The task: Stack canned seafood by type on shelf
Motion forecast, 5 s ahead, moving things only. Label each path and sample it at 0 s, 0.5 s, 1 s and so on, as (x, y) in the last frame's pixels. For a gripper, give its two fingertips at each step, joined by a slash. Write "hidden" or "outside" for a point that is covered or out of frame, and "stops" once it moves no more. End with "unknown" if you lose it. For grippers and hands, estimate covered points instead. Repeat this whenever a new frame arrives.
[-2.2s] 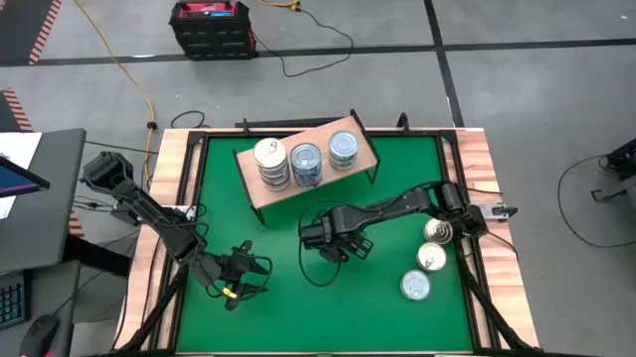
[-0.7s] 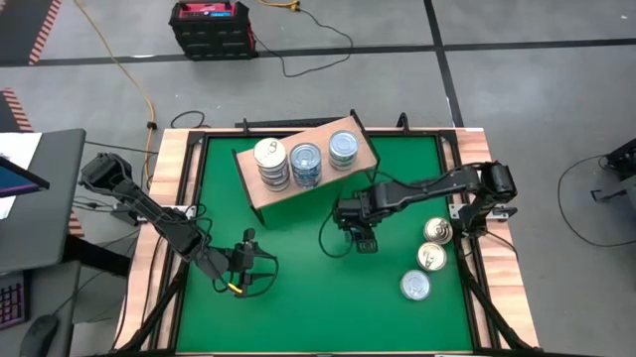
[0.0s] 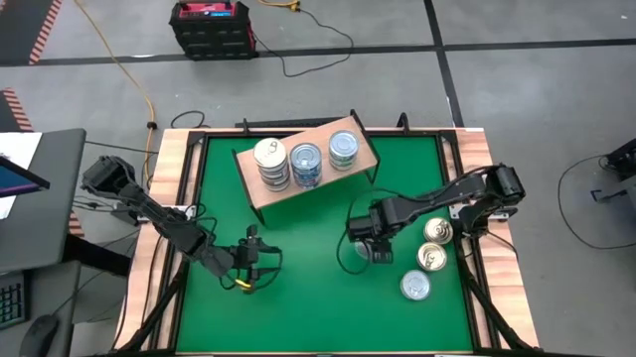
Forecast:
blue-label tuna can: (367, 248) (354, 248) (333, 250) (320, 252) (313, 254) (312, 257) (316, 258) (314, 259) (315, 259) (315, 259) (310, 257)
robot's left gripper: (281, 253)/(281, 268) (306, 255)/(306, 268) (306, 247)/(307, 261) (310, 250)/(309, 263) (308, 249)/(308, 262) (305, 249)/(304, 263) (314, 247)/(314, 261) (307, 247)/(306, 261) (299, 249)/(299, 264) (304, 270)/(306, 285) (295, 262)/(300, 276)
robot's right gripper: (377, 244)/(377, 228) (369, 248)/(369, 233) (346, 254)/(346, 238) (331, 260)/(332, 244) (309, 255)/(310, 239) (314, 256)/(316, 240) (321, 263)/(322, 247) (320, 262)/(321, 246) (327, 252)/(332, 236) (325, 271)/(330, 255) (313, 266)/(319, 254)

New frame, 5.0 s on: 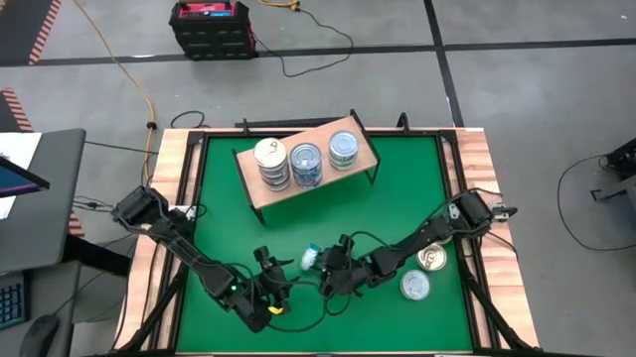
blue-label tuna can: (310, 257) (306, 256) (301, 256) (300, 256) (300, 256) (301, 257) (302, 259) (304, 261) (306, 219) (311, 182) (311, 158)
robot's left gripper: (295, 262)/(300, 276) (289, 257)/(295, 271) (294, 262)/(300, 276) (288, 268)/(293, 280) (282, 258)/(293, 275) (287, 252)/(298, 269) (292, 248)/(301, 266) (302, 256)/(305, 265) (303, 227)/(304, 236) (313, 181)/(313, 187) (308, 152)/(309, 159)
robot's right gripper: (313, 266)/(319, 254) (317, 266)/(322, 254) (327, 261)/(332, 249) (329, 255)/(335, 243) (330, 243)/(336, 231) (331, 239)/(337, 227) (332, 239)/(338, 227) (333, 245)/(339, 232) (339, 253)/(346, 241) stops

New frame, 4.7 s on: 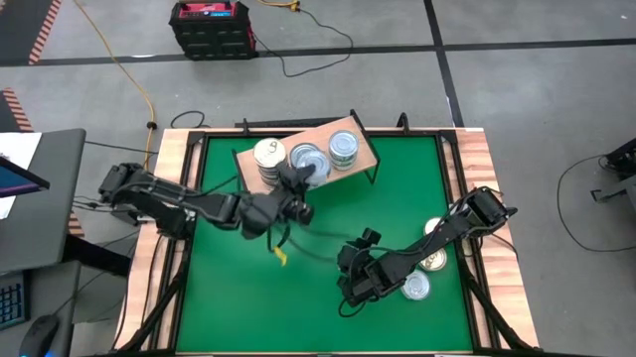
blue-label tuna can: (313, 169) (311, 157) (314, 162) (311, 155) (309, 153) stops
robot's left gripper: (314, 166)/(314, 173) (314, 149)/(316, 156) (319, 156)/(320, 163) (314, 150)/(315, 158) (308, 148)/(310, 156) (309, 151)/(312, 163) (307, 152)/(310, 165) (303, 156)/(306, 169) stops

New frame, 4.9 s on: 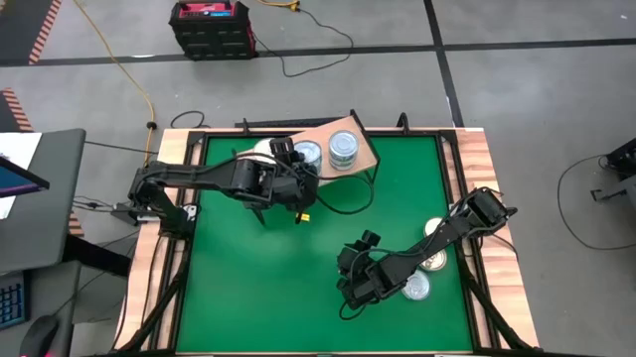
silver-lidded tuna can: (415, 286) (415, 286) (415, 286) (415, 286) (415, 286) (415, 286) (415, 286) (407, 292) (331, 273) (315, 269) (309, 270)
robot's left gripper: (303, 155)/(306, 169) (301, 156)/(304, 170) (301, 156)/(304, 170) (300, 153)/(304, 168) (310, 225)/(307, 239) (293, 270)/(288, 283) (287, 277)/(283, 289) (288, 277)/(284, 289) (290, 274)/(288, 287) (293, 263)/(293, 278) (302, 261)/(302, 279)
robot's right gripper: (338, 255)/(345, 243) (338, 255)/(345, 243) (338, 255)/(345, 243) (338, 255)/(345, 243) (352, 256)/(359, 244) (375, 265)/(380, 251) (407, 280)/(412, 269) (396, 294)/(400, 283) (338, 281)/(340, 270) (333, 280)/(335, 267) (321, 282)/(324, 263)

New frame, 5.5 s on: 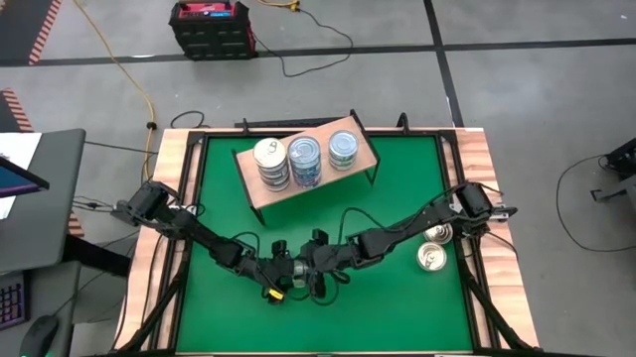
silver-lidded tuna can: (301, 273) (301, 273) (305, 275) (308, 277) (309, 278) (330, 292) (347, 290) (356, 288) (358, 288) (350, 287) (331, 258)
robot's left gripper: (302, 265)/(302, 283) (301, 268)/(300, 286) (292, 277)/(291, 295) (294, 271)/(293, 289) (298, 265)/(298, 283) (297, 266)/(297, 284) (297, 271)/(295, 290) (296, 273)/(294, 292) (295, 273)/(293, 291) (297, 268)/(295, 287) (294, 268)/(292, 289)
robot's right gripper: (295, 281)/(297, 262) (296, 279)/(298, 260) (300, 279)/(302, 261) (293, 276)/(296, 257) (288, 277)/(289, 258) (295, 276)/(297, 257) (343, 295)/(343, 273) (351, 295)/(350, 274) (359, 297)/(357, 277) (352, 286)/(351, 276) (334, 263)/(333, 252)

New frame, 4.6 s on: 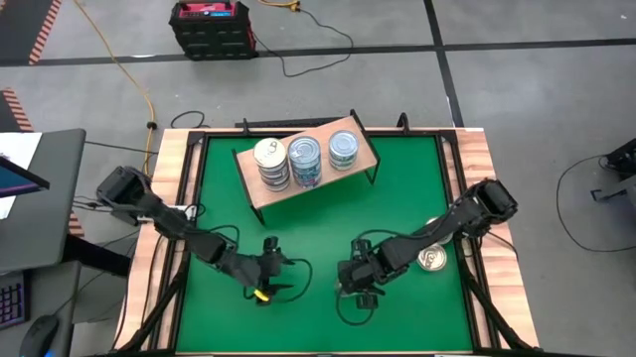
silver-lidded tuna can: (349, 287) (327, 247) (302, 173) (304, 140) (303, 149) stops
robot's right gripper: (352, 285)/(351, 274) (329, 255)/(328, 244) (309, 161)/(311, 153) (310, 138)/(315, 135) (312, 144)/(317, 142) (310, 140)/(314, 138) (304, 149)/(308, 148) (308, 146)/(313, 146) (308, 147)/(315, 146) (309, 146)/(316, 146) (314, 145)/(321, 145)

